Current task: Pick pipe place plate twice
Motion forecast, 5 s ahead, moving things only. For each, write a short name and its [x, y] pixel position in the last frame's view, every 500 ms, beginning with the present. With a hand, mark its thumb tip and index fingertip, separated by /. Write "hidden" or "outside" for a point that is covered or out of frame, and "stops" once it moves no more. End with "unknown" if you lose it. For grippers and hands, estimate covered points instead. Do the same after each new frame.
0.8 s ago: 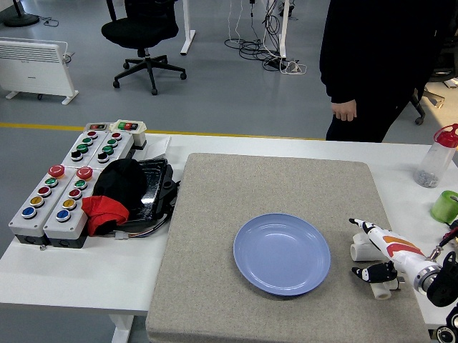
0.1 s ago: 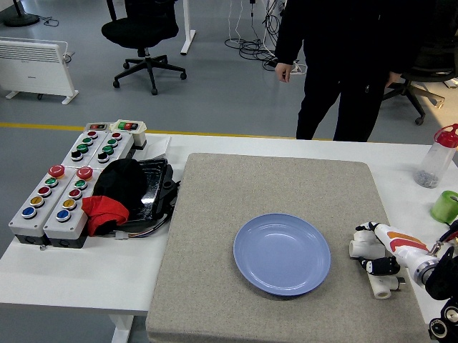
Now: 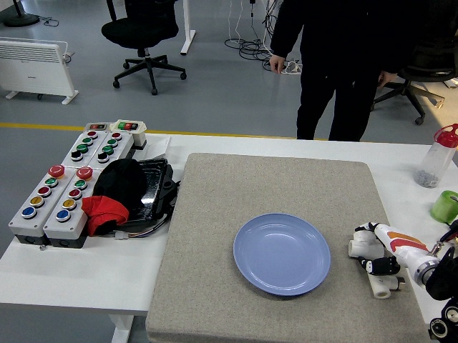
white T-shaped pipe fitting: [365, 245] [357, 228] [295, 217] [253, 242] [257, 244] stops
black and white robot hand: [358, 258]/[355, 229] [351, 241]/[349, 212] [291, 231]/[286, 199] [250, 257]/[239, 227] [256, 262]/[242, 224] [270, 250]/[257, 205] [314, 237]/[305, 186] [363, 265]/[353, 215] [373, 287]/[361, 240] [378, 300]/[366, 259] [372, 292]/[361, 258]
human hand on the left: [280, 73]/[276, 73] [286, 64]/[283, 65] [292, 64]/[289, 64] [328, 61]/[324, 61] [343, 56]/[340, 57] [361, 53]/[359, 53] [377, 30]/[374, 32] outside outside outside outside
human hand on the right: [379, 81]/[379, 86] [364, 71]/[365, 76] [371, 78]/[371, 83] [394, 95]/[395, 100] [402, 92]/[402, 97] [419, 86]/[419, 90] [438, 75]/[442, 80] outside outside outside outside

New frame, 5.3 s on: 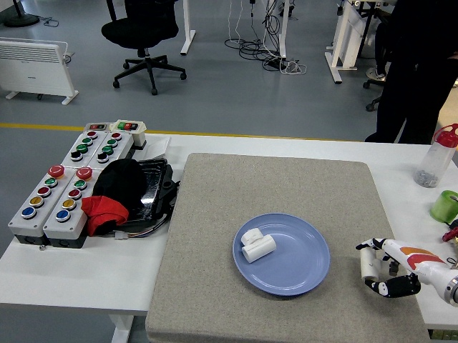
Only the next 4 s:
white T-shaped pipe fitting with metal end: [376, 264] [327, 252] [295, 255] [288, 266] stops
black and white robot hand: [365, 281]/[356, 248] [318, 270]/[306, 235] [290, 269]/[278, 234] [296, 266]/[283, 217] [304, 241]/[303, 191] [361, 188]/[365, 158] [417, 189]/[422, 175] outside outside

